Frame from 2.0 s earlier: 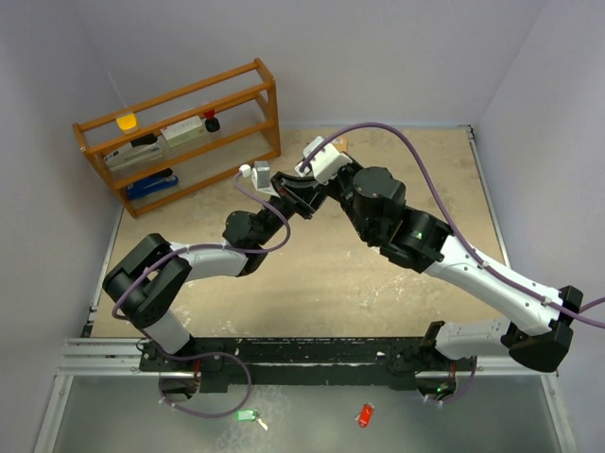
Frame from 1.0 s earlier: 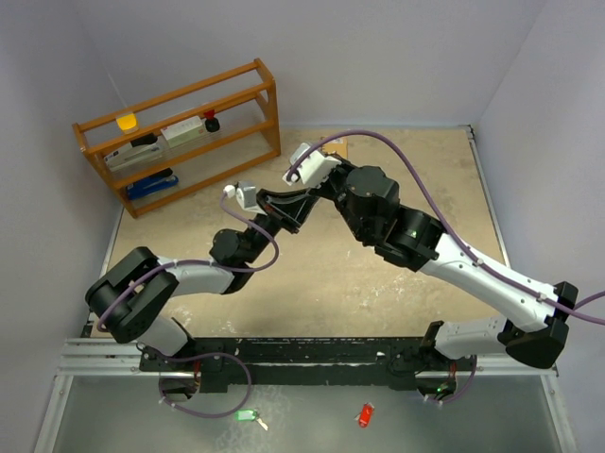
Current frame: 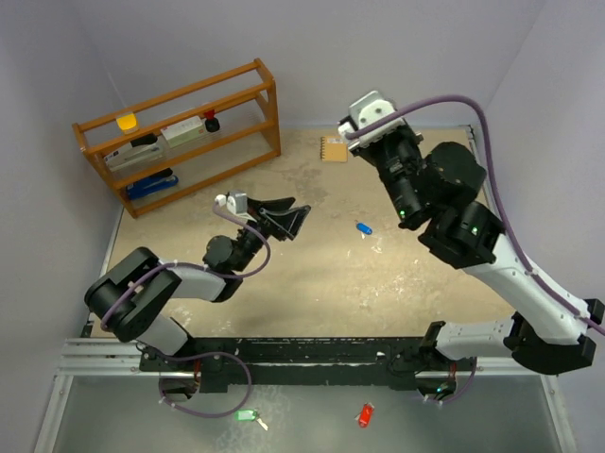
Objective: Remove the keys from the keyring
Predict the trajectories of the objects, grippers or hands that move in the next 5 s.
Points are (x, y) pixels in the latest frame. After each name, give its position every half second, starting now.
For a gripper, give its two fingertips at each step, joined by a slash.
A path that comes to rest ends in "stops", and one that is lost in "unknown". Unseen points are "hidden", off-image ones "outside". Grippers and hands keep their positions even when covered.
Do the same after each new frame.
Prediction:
large metal keyring with clips: hidden (324, 144) (326, 152) (334, 166) (342, 168) (336, 165) hidden hidden hidden hidden hidden
robot's left gripper: (294, 197)/(308, 205) (278, 167)/(296, 178) (278, 156)/(298, 169) (284, 146)/(303, 160) (294, 134)/(313, 151) (305, 123)/(325, 142) (320, 124)/(342, 144) (330, 134)/(344, 147) (326, 141)/(329, 143) (325, 143)/(328, 145) (326, 156)/(328, 157)
robot's right gripper: (368, 101)/(369, 101) (354, 115)/(354, 114) (348, 122)/(349, 121) (347, 122)/(347, 122) (345, 123)/(345, 122) (339, 124)/(340, 123) (338, 125)/(338, 124) (338, 121)/(339, 121) (337, 119)/(337, 119) (335, 120)/(336, 119) (323, 128)/(324, 128)

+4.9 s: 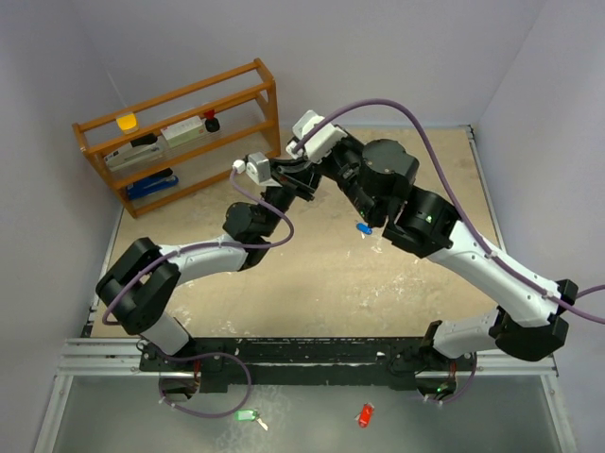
large metal keyring with clips: hidden hidden (272, 193) (268, 139) (280, 101) (303, 131) (272, 169) (275, 186) (296, 192) (304, 199) (305, 201)
key with yellow tag: hidden hidden (268, 188) (261, 136) (259, 96) (300, 118) (277, 155) (268, 177) hidden hidden hidden
robot's left gripper: (326, 153)/(329, 155) (316, 177)/(318, 179) (287, 205)/(290, 206) (282, 154)/(286, 155) (300, 115)/(302, 116) (309, 137)/(310, 138) (278, 187)/(281, 190) (282, 201)/(284, 204) (304, 209)/(305, 212) (309, 215)/(310, 219) (310, 219)/(311, 223)
robot's right gripper: (324, 126)/(325, 126) (316, 138)/(316, 137) (370, 81)/(371, 81) (337, 129)/(342, 125) (340, 181)/(374, 160) (334, 179)/(373, 153) (332, 142)/(377, 116) (304, 169)/(337, 138) (292, 185)/(320, 151) (289, 185)/(316, 152) (303, 185)/(330, 153)

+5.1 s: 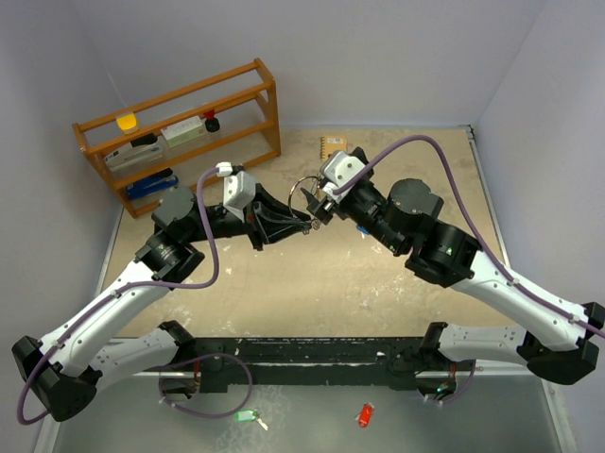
large metal keyring with clips: (305, 202) (306, 202) (305, 202) (306, 202) (311, 193) (320, 183) (319, 184) (319, 184) (319, 181) (319, 175) (311, 168)
robot's left gripper: (311, 219)/(311, 223) (311, 221)/(312, 225) (311, 219)/(312, 223) (308, 219)/(310, 223) (290, 202)/(305, 238) (276, 162)/(300, 197) (302, 147)/(324, 181) (302, 144)/(324, 178) (297, 154)/(311, 175) (327, 168)/(328, 170) (304, 160)/(305, 162)
robot's right gripper: (303, 185)/(328, 154) (302, 182)/(321, 157) (302, 177)/(315, 159) (308, 170)/(311, 165) (326, 153)/(330, 149) (328, 150)/(332, 146) (326, 151)/(330, 147) (325, 151)/(330, 147) (325, 151)/(330, 147) (327, 151)/(329, 149) (328, 166)/(344, 151)

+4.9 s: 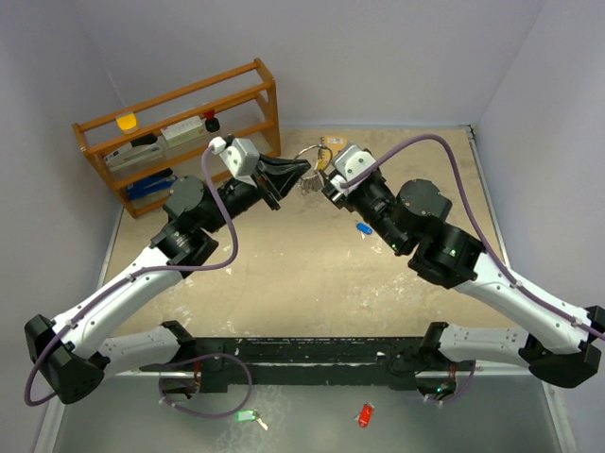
large metal keyring with clips: (313, 168) (304, 168) (306, 170) (306, 169) (307, 167) (314, 162) (315, 194) (312, 200) (311, 206) (314, 208) (316, 208)
key with yellow tag: (321, 161) (310, 165) (314, 165) (313, 165) (315, 163) (322, 161) (325, 197) (320, 201) (320, 206) (323, 208) (325, 210)
robot's left gripper: (308, 161)/(309, 163) (300, 164)/(302, 165) (302, 164)/(303, 165) (301, 163)/(302, 165) (302, 163)/(303, 164) (313, 157)/(314, 159) (307, 191)/(308, 193) (302, 194)/(303, 196) (308, 199)/(308, 201) stops
robot's right gripper: (321, 167)/(338, 150) (348, 165)/(361, 155) (330, 173)/(336, 168) (329, 170)/(334, 164) (321, 173)/(326, 169) (336, 186)/(354, 172) (342, 186)/(367, 166) (336, 212)/(357, 181) (322, 215)/(336, 188) (322, 213)/(335, 188) (316, 219)/(327, 193)

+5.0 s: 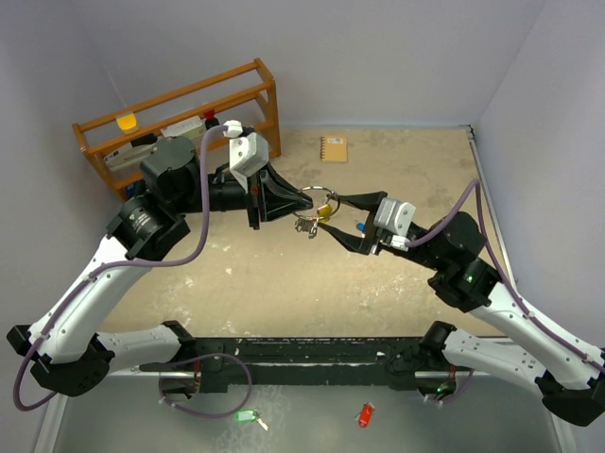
large metal keyring with clips: (316, 209) (316, 204) (315, 204) (314, 205) (313, 205) (315, 204) (315, 199) (352, 171) (325, 172) (338, 185) (337, 176)
key with yellow tag: (325, 210) (326, 209) (324, 210) (323, 209) (324, 207) (326, 206) (329, 198) (355, 158) (334, 151) (350, 151) (345, 152)
robot's left gripper: (313, 201)/(313, 203) (315, 197)/(316, 199) (315, 194)/(315, 197) (313, 195)/(313, 197) (312, 195)/(312, 197) (314, 194)/(314, 196) (313, 188)/(314, 190) (295, 177)/(304, 188) (296, 161)/(307, 171) (287, 162)/(298, 171) (291, 144)/(300, 154)
robot's right gripper: (316, 220)/(326, 195) (313, 217)/(319, 199) (314, 216)/(317, 205) (311, 211)/(314, 205) (311, 213)/(317, 196) (312, 207)/(318, 192) (320, 197)/(320, 196) (351, 152)/(352, 151) (331, 144)/(331, 143) (345, 144)/(346, 143) (344, 144)/(344, 144)

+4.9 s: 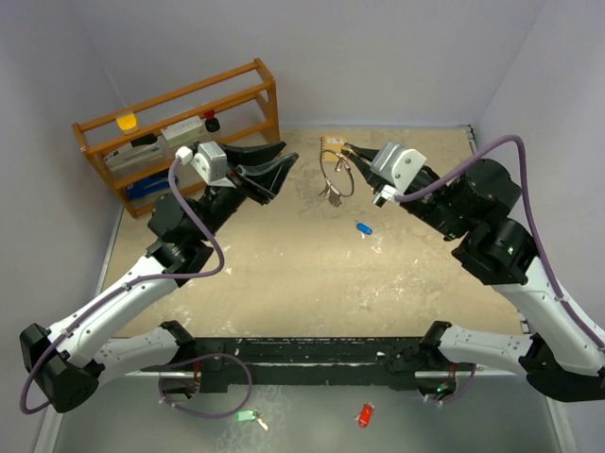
large metal keyring with clips: (337, 176) (340, 172) (338, 172) (340, 174) (345, 169) (343, 169) (341, 169) (335, 170) (343, 165) hidden hidden
robot's left gripper: (286, 143)/(296, 153) (311, 155)/(312, 159) (320, 171)/(321, 173) (341, 179)/(342, 181) (355, 168)/(356, 170) (358, 165)/(359, 166) (353, 167)/(354, 169) (352, 166)/(353, 168) (369, 160)/(370, 162) (356, 171)/(357, 172) (347, 177)/(348, 178)
robot's right gripper: (343, 145)/(344, 144) (343, 144)/(343, 143) (341, 143)/(341, 142) (341, 142)/(342, 141) (339, 145)/(340, 144) (342, 143)/(342, 142) (337, 143)/(338, 142) (334, 144)/(335, 143) (337, 144)/(337, 143) (341, 159)/(342, 159) (340, 166)/(340, 165)

